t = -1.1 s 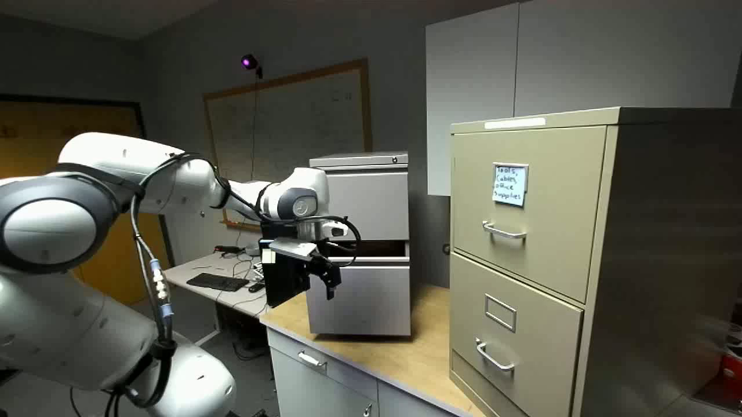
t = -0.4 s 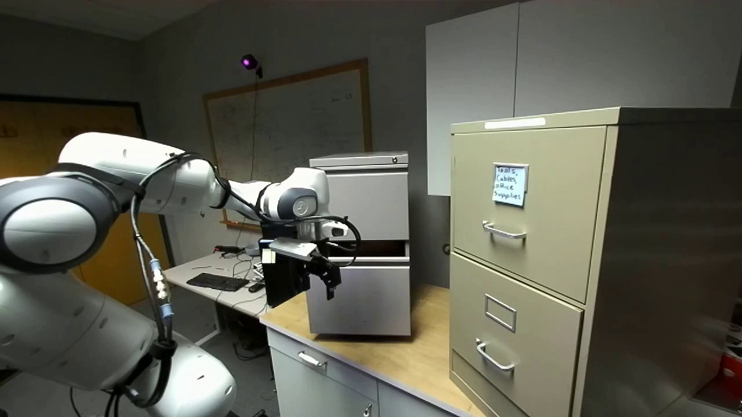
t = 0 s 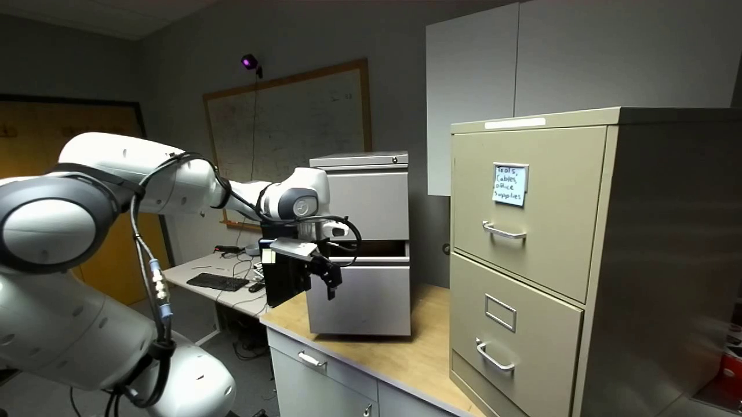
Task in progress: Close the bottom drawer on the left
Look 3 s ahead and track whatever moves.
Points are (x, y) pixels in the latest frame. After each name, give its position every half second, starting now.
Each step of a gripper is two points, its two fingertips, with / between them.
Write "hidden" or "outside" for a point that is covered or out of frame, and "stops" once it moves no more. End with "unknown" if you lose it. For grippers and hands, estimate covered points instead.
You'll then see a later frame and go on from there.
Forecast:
gripper: (332, 298)/(309, 290) (352, 292)/(332, 285) (374, 278)/(366, 275) (380, 270)/(380, 270) (381, 264)/(381, 264) (379, 257)/(379, 256) (374, 251)/(374, 251)

